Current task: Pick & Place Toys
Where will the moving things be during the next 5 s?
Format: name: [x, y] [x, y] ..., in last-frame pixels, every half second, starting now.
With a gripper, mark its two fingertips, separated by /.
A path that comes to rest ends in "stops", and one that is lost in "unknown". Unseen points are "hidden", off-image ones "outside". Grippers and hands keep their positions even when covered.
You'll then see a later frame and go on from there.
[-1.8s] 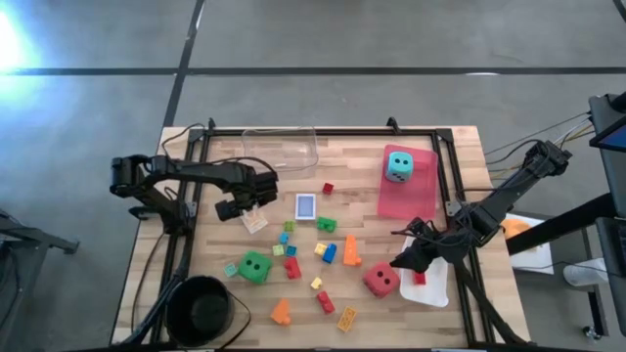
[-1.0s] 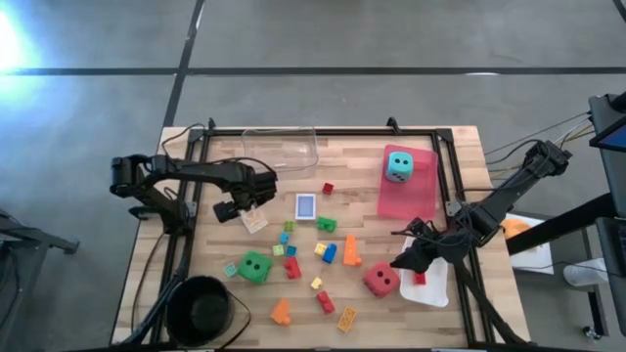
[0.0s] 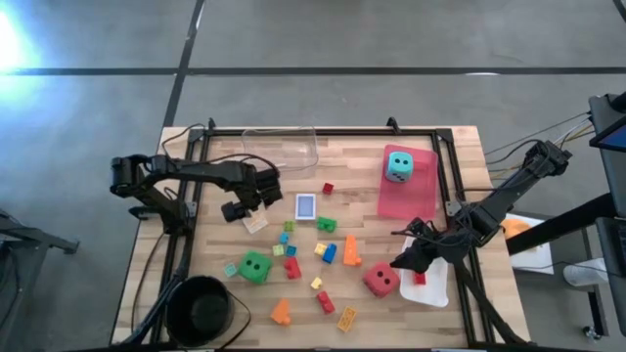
robot's left gripper: [252, 217]/[266, 210] [250, 220]/[264, 212] [249, 220]/[263, 212] [254, 217]/[258, 214] [254, 218]/[256, 217] [241, 227]/[261, 214] [244, 227]/[263, 215] [247, 223]/[266, 212] stops

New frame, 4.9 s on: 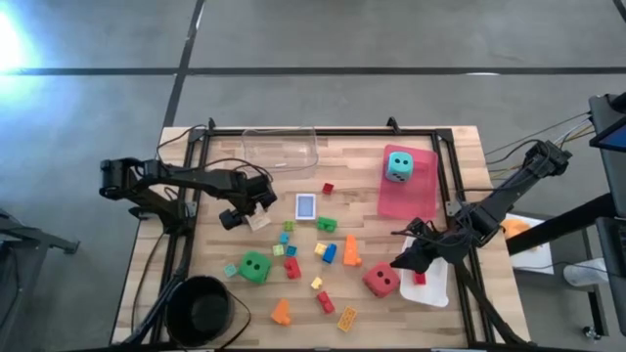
white and orange card box: [256, 216] [258, 215] [259, 210] [260, 190] [262, 172] [269, 160] [276, 155] [279, 154] [279, 157] [279, 159] [274, 164]
robot's left gripper: [251, 222]/[266, 213] [252, 227]/[267, 216] [252, 217]/[268, 207] [254, 197]/[270, 186] [255, 179]/[270, 167] [262, 164]/[278, 155] [268, 162]/[283, 151] [272, 161]/[282, 147] [271, 167]/[282, 154] [274, 162]/[289, 153] [265, 172]/[282, 168]

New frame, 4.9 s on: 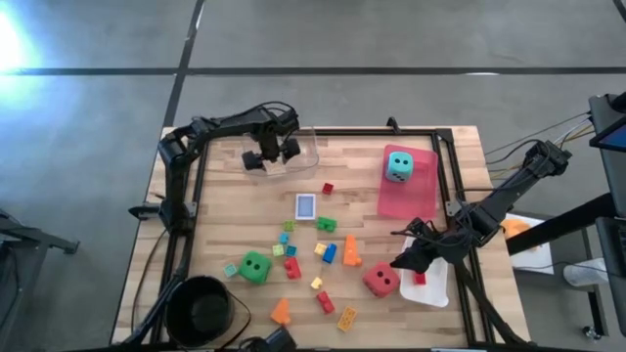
robot's left gripper: [266, 171]/[283, 166] [264, 175]/[281, 170] [265, 175]/[282, 170] [266, 177]/[284, 172] [266, 177]/[287, 171] [266, 171]/[287, 163] [266, 163]/[279, 157] [265, 158]/[276, 155] [265, 167]/[276, 165] [267, 175]/[278, 171] [268, 175]/[279, 170]

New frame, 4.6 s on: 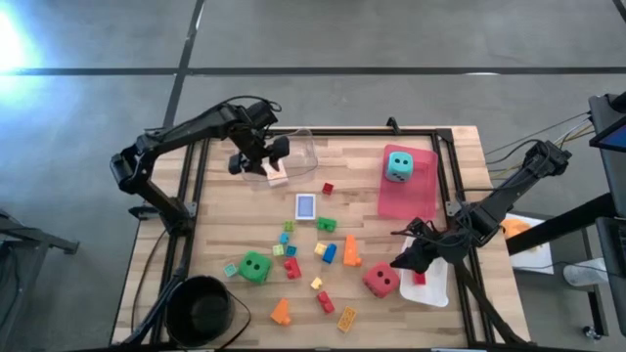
robot's left gripper: [267, 175]/[278, 171] [268, 175]/[279, 170] [269, 175]/[280, 170] [270, 175]/[281, 170] [270, 175]/[281, 170] [270, 175]/[281, 171] [269, 207]/[274, 210] [295, 218]/[297, 224] [280, 214]/[284, 220] [257, 198]/[263, 203] [250, 190]/[256, 196]
robot's right gripper: [391, 267]/[396, 261] [391, 267]/[396, 261] [391, 267]/[396, 261] [391, 267]/[396, 261] [391, 267]/[396, 261] [391, 267]/[396, 261] [391, 267]/[396, 261] [391, 267]/[396, 261] [385, 263]/[388, 258] [366, 241]/[369, 236] [341, 249]/[350, 241]

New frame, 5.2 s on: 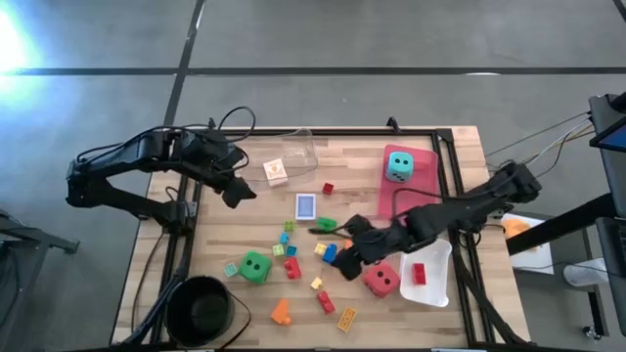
robot's right gripper: [331, 264]/[341, 256] [338, 252]/[351, 242] [333, 257]/[348, 249] [340, 247]/[354, 240] [339, 244]/[353, 239] [339, 246]/[352, 243] [345, 247]/[353, 245] [346, 248]/[353, 246] [345, 246]/[350, 244] [352, 242]/[352, 242] [354, 241]/[354, 241]

